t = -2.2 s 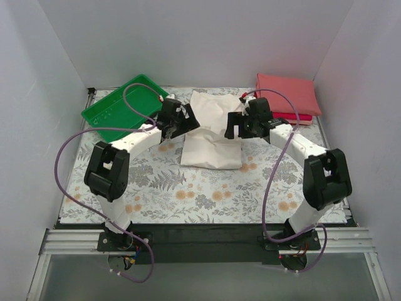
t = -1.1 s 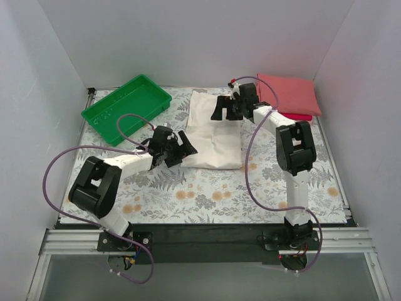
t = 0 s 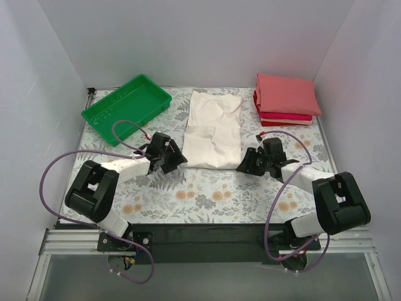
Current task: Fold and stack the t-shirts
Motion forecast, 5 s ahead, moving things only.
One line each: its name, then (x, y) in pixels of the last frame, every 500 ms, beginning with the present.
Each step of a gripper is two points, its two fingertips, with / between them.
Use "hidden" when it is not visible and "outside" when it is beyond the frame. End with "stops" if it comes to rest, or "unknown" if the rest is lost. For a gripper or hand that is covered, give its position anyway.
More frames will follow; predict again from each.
white t-shirt with red Coca-Cola print: (213, 130) (213, 130) (211, 148) (209, 169) (209, 167) (208, 157) (207, 149) (205, 146) (205, 143) stops
robot's left gripper: (177, 167)/(187, 161) (184, 165)/(185, 164) (178, 187)/(179, 186) (176, 207)/(177, 206) (176, 194)/(177, 193) (174, 164)/(175, 163) (175, 139)/(177, 138) (173, 128)/(174, 127) (180, 116)/(181, 115) (184, 115)/(188, 112) (180, 118)/(193, 109)
robot's right gripper: (237, 169)/(244, 170) (237, 168)/(237, 168) (236, 191)/(236, 191) (238, 216)/(238, 216) (237, 200)/(237, 200) (239, 171)/(239, 171) (243, 150)/(243, 150) (234, 144)/(234, 144) (238, 137)/(238, 137) (239, 129)/(241, 130) (228, 128)/(241, 130)

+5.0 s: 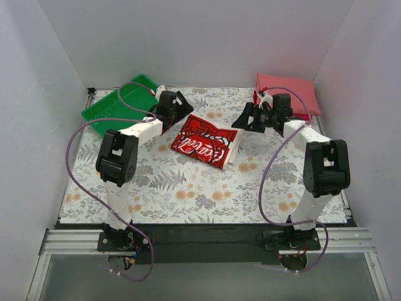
white t-shirt with red Coca-Cola print: (207, 142) (204, 141) (203, 146) (203, 150) (202, 151) (201, 151) (207, 147) (217, 138) (236, 115) (256, 92) (260, 84)
robot's left gripper: (180, 117)/(192, 108) (183, 136)/(194, 126) (180, 150)/(190, 140) (165, 153)/(177, 141) (152, 154)/(165, 140) (150, 157)/(163, 143) (148, 158)/(161, 144) (143, 160)/(158, 145) (139, 161)/(154, 146) stops
robot's right gripper: (232, 125)/(244, 128) (204, 153)/(216, 153) (215, 157)/(226, 159) (224, 149)/(238, 148) (223, 140)/(239, 137) (219, 147)/(231, 144) (219, 144)/(220, 144) (236, 121)/(237, 121) (254, 91)/(254, 91) (273, 72)/(273, 72) (278, 64)/(278, 63)

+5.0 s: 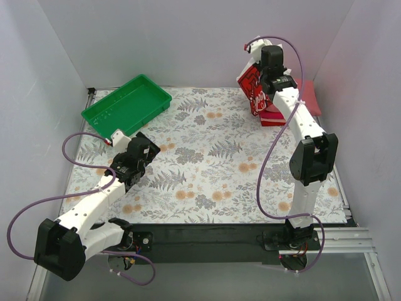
white t-shirt with red Coca-Cola print: (260, 85) (266, 76) (269, 74) (268, 74) (262, 73) (260, 72) (263, 76) (269, 79) (274, 83) (278, 87) (281, 90)
robot's right gripper: (277, 66)/(277, 66) (281, 57)/(281, 57) (288, 56)/(288, 56) (283, 59)/(283, 59) (275, 60)/(275, 60) (272, 57)/(272, 57) (279, 60)/(279, 60) (286, 62)/(286, 62) (293, 67)/(293, 67) (300, 73)/(300, 73) (305, 79)/(305, 79)

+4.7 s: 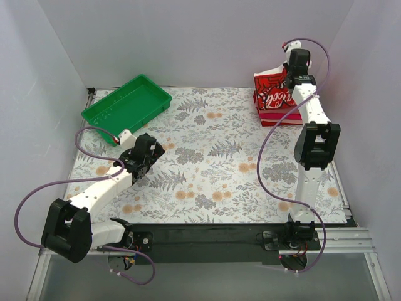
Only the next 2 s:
white t-shirt with red Coca-Cola print: (279, 88) (283, 91) (287, 93) stops
robot's left gripper: (142, 164)/(158, 149) (142, 164)/(158, 150) (142, 163)/(158, 148) (141, 156)/(156, 140) (140, 159)/(153, 142)
robot's right gripper: (301, 76)/(301, 76) (306, 82)/(306, 82) (295, 86)/(316, 83) (294, 81)/(318, 81) (281, 151)/(302, 158)

